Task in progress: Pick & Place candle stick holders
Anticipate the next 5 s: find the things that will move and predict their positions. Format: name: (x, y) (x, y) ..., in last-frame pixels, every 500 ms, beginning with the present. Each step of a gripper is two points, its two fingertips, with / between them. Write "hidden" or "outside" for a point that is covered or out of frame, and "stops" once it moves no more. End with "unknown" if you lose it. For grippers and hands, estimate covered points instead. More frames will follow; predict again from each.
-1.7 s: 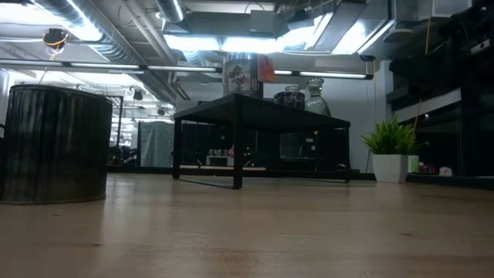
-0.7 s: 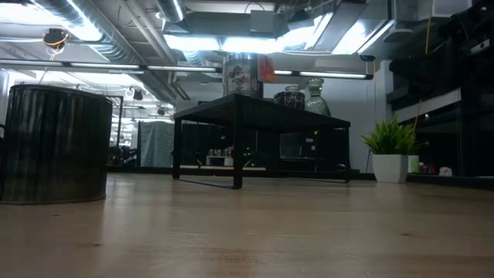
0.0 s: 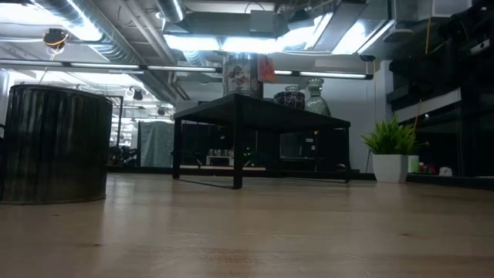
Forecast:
ribbed glass candlestick holder: hidden hidden hidden hidden hidden (66, 54) (139, 56) (178, 66) (202, 75) hidden (254, 85)
robot's left gripper: outside outside outside outside outside (71, 37)/(59, 14) (138, 43)/(139, 29) (172, 54)/(177, 47) (200, 66)/(207, 62) (228, 75)/(235, 72) (245, 77)/(251, 73)

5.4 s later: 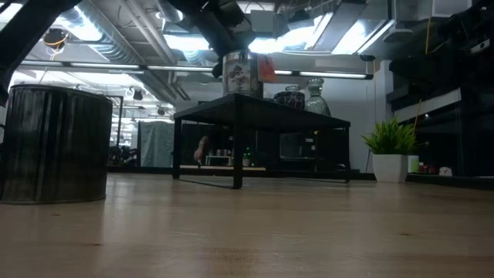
ribbed glass candlestick holder: (258, 90) (261, 90) (263, 93) hidden hidden hidden hidden hidden (196, 118) (166, 142) (159, 154)
robot's left gripper: (250, 84)/(256, 79) (255, 83)/(260, 77) (255, 92)/(260, 87) (256, 96)/(261, 91) (256, 97)/(262, 92) (254, 94)/(260, 89) (254, 89)/(259, 84) (223, 84)/(228, 81) (195, 105)/(201, 103) (164, 134)/(171, 133) (157, 145)/(164, 144)

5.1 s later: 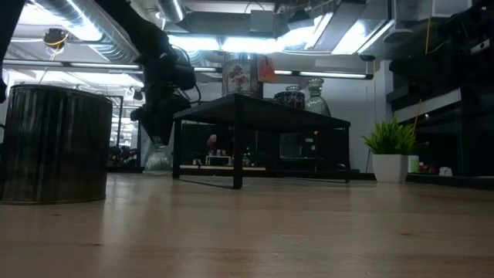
ribbed glass candlestick holder: (157, 157) (156, 158) (150, 158) stops
robot's left gripper: (158, 145)/(165, 144) (155, 149)/(162, 149) (146, 150)/(156, 149) (145, 147)/(156, 147) (145, 118)/(161, 118) (127, 121)/(145, 122) (130, 135)/(149, 137) (121, 139)/(142, 141) (132, 135)/(154, 137) (134, 131)/(158, 135) (141, 138)/(165, 141)

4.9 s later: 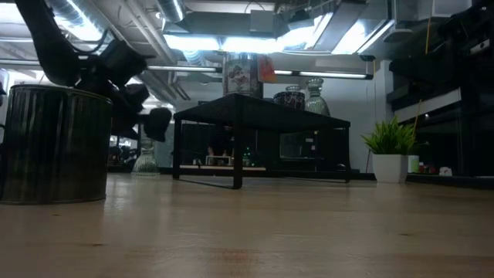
ribbed glass candlestick holder: (147, 158) (147, 158) (147, 158) (147, 158) (147, 158) (147, 158) (152, 153) (175, 129) (198, 106) (222, 87) (247, 86)
robot's left gripper: (141, 137)/(164, 140) (141, 140)/(163, 141) (141, 141)/(161, 142) (145, 143)/(165, 143) (147, 141)/(162, 142) (149, 141)/(161, 142) (150, 139)/(161, 140) (172, 115)/(183, 115) (195, 84)/(204, 84) (221, 68)/(229, 65) (251, 71)/(258, 67)

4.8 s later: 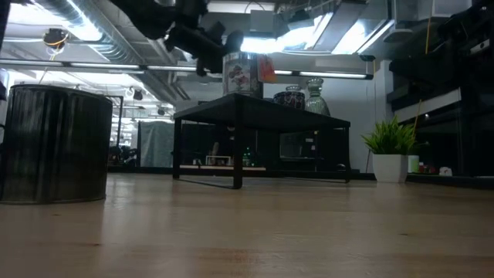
ribbed glass candlestick holder: (239, 85) (260, 87) (266, 96) (268, 98) (269, 101) (269, 106) stops
robot's left gripper: (239, 69)/(246, 66) (262, 73)/(269, 70) (271, 84)/(278, 82) (273, 90)/(280, 88) (272, 89)/(279, 87) (273, 93)/(280, 91) (275, 92)/(282, 90) (275, 92)/(282, 89) (273, 90)/(282, 87) (267, 78)/(274, 75) (257, 81)/(261, 79)

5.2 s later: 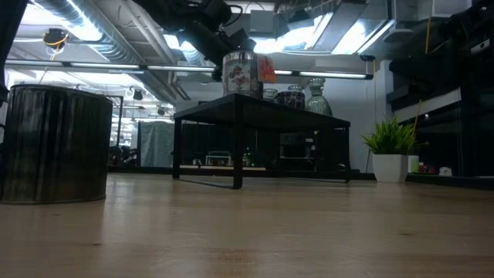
robot's left gripper: (256, 83)/(258, 83) (257, 86)/(257, 86) (259, 91)/(259, 91) (268, 93)/(268, 93) (265, 91)/(265, 91) (266, 89)/(266, 89) (269, 87)/(269, 87) (270, 79)/(270, 79) (269, 88)/(269, 88) stops

